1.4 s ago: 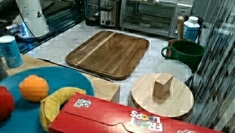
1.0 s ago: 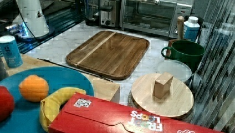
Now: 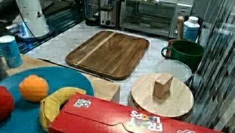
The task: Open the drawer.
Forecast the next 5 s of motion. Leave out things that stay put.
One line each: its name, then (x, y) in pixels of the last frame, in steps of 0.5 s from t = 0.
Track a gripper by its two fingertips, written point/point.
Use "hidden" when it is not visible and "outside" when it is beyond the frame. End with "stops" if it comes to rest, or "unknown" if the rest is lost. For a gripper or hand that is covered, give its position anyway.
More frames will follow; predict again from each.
wooden drawer with black handle: (47, 98) (47, 98) (47, 98) (47, 98) (47, 98) (47, 98) (47, 98) (47, 98) (49, 96) (54, 91) (61, 84)
black robot gripper: outside outside (87, 43)/(99, 36) (82, 52)/(94, 44) (77, 61)/(90, 52) (77, 69)/(90, 60) (80, 75)/(92, 68) (79, 76)/(91, 69) (80, 75)/(94, 68) (87, 70)/(102, 65) (93, 65)/(109, 61)

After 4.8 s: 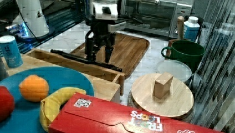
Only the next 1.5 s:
wooden drawer with black handle: (57, 87) (66, 79) (74, 71) (80, 65)
black robot gripper: (91, 67)/(107, 63) (97, 61)/(111, 58) (103, 55)/(116, 52) (108, 51)/(120, 48)

